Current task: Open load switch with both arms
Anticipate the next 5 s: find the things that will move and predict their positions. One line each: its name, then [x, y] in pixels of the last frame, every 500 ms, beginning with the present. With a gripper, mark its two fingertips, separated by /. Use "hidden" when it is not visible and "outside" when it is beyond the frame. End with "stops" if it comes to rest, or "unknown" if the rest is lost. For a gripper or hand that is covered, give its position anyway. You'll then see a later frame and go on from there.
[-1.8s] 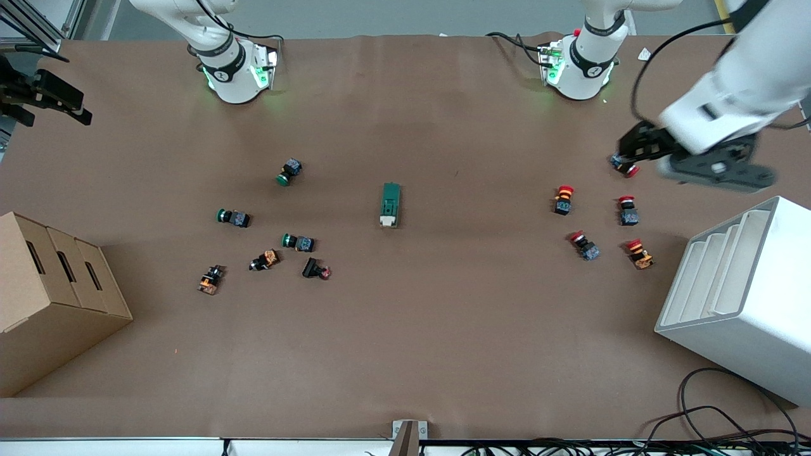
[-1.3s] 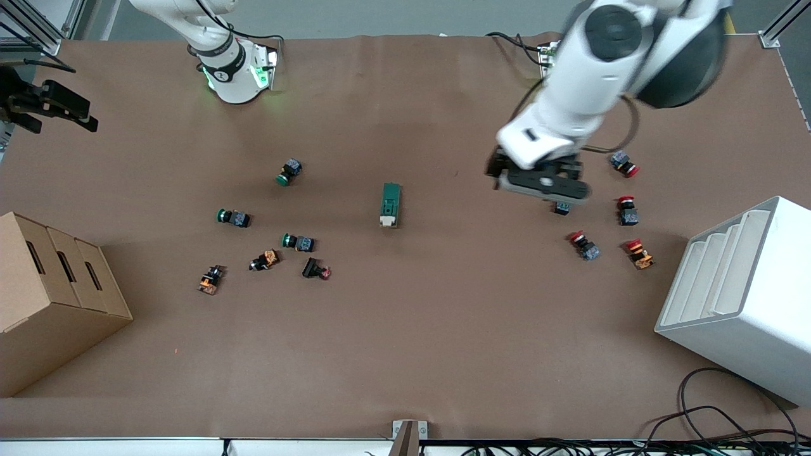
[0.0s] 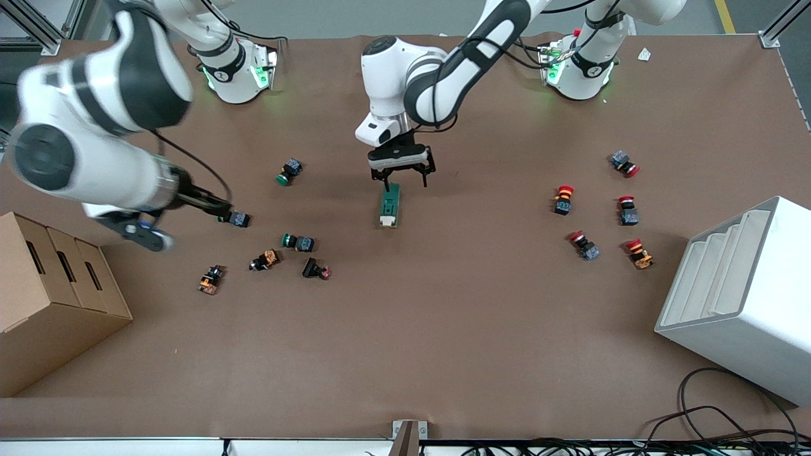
robot's left gripper: [389, 190]/[423, 185] [381, 199]/[413, 195] [372, 197]/[403, 196] [374, 191]/[403, 192] stops
robot's right gripper: [189, 185]/[227, 205] [260, 206]/[290, 234] [305, 212]/[329, 242] [339, 209]/[357, 240] [366, 205]/[379, 235] [376, 201]/[389, 230] [378, 191]/[391, 220] [373, 180]/[387, 209] [373, 170]/[388, 199] [376, 161]/[392, 189] [375, 160]/[390, 188]

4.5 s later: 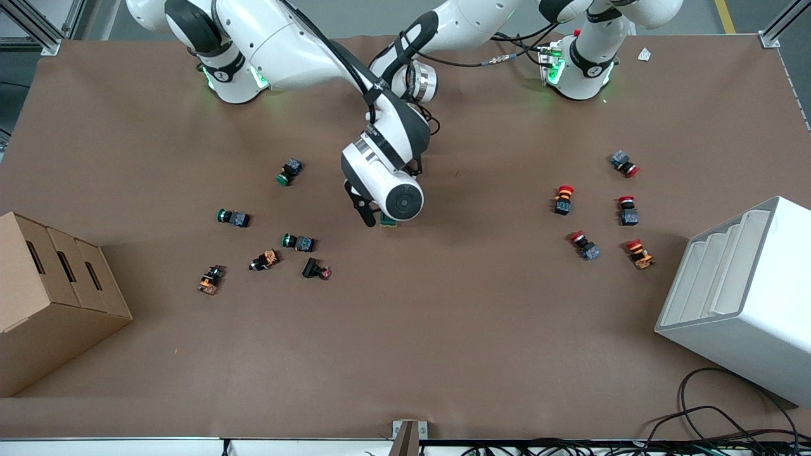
robot's left gripper: [378, 188]/[408, 190] [378, 188]/[408, 190] [378, 188]/[408, 190] [378, 188]/[408, 190] [378, 189]/[408, 190] [374, 201]/[406, 199] [372, 197]/[407, 194] [373, 198]/[412, 195] [415, 207]/[461, 207] [483, 218]/[534, 221] [598, 237]/[651, 246]
robot's right gripper: [376, 161]/[392, 189] [375, 160]/[390, 188] [363, 174]/[382, 200] [294, 219]/[327, 237] [210, 245]/[249, 256] [119, 253]/[162, 255] [75, 246]/[122, 244] [74, 243]/[121, 242] [71, 239]/[119, 237] [68, 229]/[117, 228] [61, 211]/[112, 210]

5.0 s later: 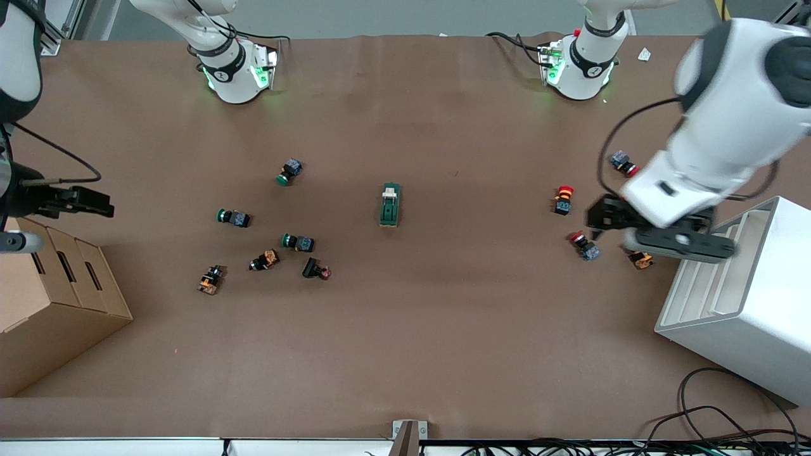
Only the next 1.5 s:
robot's left gripper: [593, 236]/[646, 245] [618, 222]/[673, 230] [658, 197]/[714, 200] [652, 162]/[705, 163]
robot's right gripper: [61, 212]/[111, 211] [65, 175]/[116, 173] [55, 147]/[108, 145] [49, 138]/[104, 136]

